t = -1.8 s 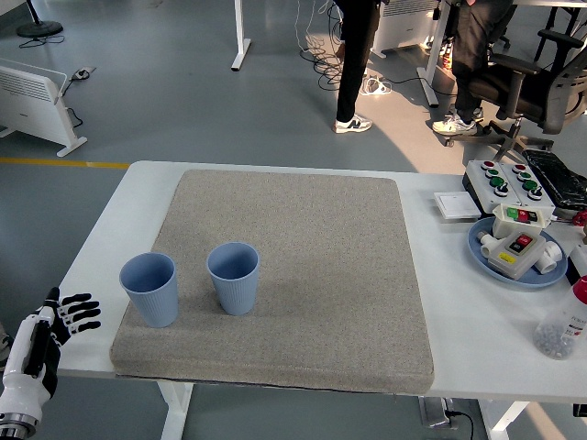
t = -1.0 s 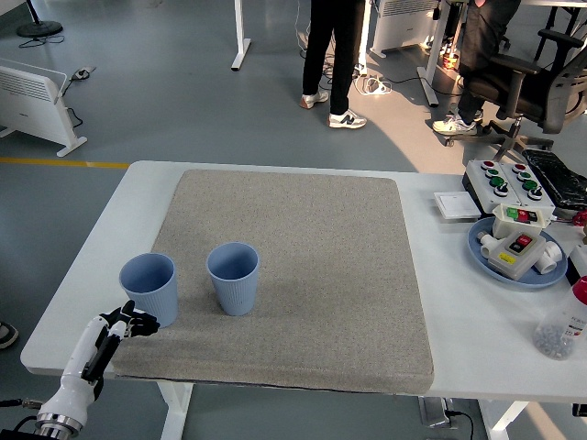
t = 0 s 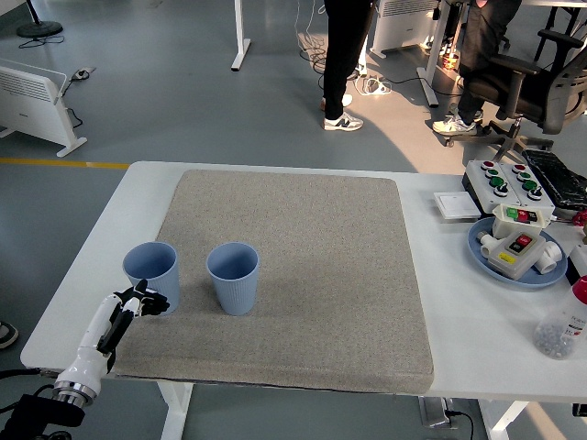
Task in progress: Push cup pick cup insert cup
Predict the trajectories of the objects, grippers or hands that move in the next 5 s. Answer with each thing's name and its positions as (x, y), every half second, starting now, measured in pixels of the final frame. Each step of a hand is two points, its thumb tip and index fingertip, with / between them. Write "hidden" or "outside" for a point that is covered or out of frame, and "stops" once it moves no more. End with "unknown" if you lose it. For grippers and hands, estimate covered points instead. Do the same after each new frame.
blue ribbed plastic cup: (153, 277) (157, 269) (163, 258) (168, 249) (169, 244) (170, 239) (171, 235) stops
white and black robot hand: (145, 280)/(166, 299) (155, 275)/(174, 293) (165, 260)/(183, 279) (174, 250)/(190, 270) (178, 247)/(192, 266) (176, 240)/(190, 259) (172, 233)/(186, 252) (170, 230)/(183, 250) (164, 231)/(179, 251) (168, 227)/(180, 244) (215, 246)/(213, 231)

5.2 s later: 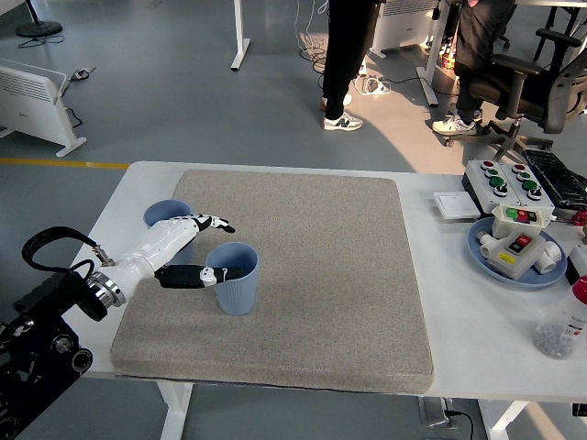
blue ribbed plastic cup: (234, 278) (234, 278) (234, 278) (234, 278) (236, 280) (237, 275) (229, 235) (197, 190) (170, 177) (161, 185) (160, 196)
white and black robot hand: (243, 272)/(234, 231) (248, 294)/(254, 234) (238, 301)/(255, 237) (234, 301)/(254, 241) (237, 298)/(253, 246) (237, 293)/(256, 241) (231, 252)/(245, 197) (204, 203)/(204, 150) (181, 187)/(173, 139) (173, 195)/(165, 148) (172, 205)/(165, 160)

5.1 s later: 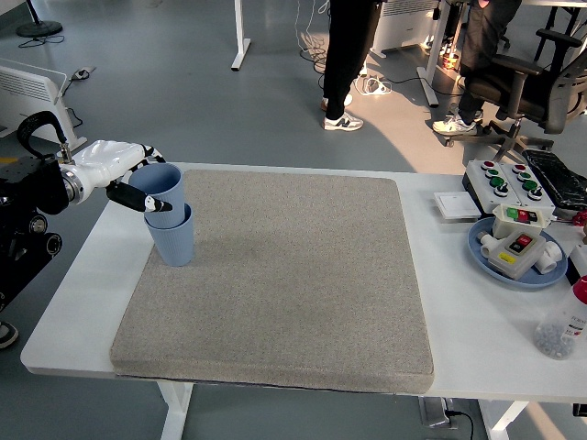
blue ribbed plastic cup: (160, 198) (165, 206) (169, 224) stops
white and black robot hand: (172, 207)/(165, 162) (179, 204)/(168, 159) (174, 180)/(159, 128) (138, 125)/(124, 106) (94, 167)/(113, 178) (63, 225)/(95, 227) (55, 243)/(89, 239) (56, 247)/(86, 242) (54, 255)/(82, 250) (51, 256)/(79, 251) (48, 252)/(77, 247)

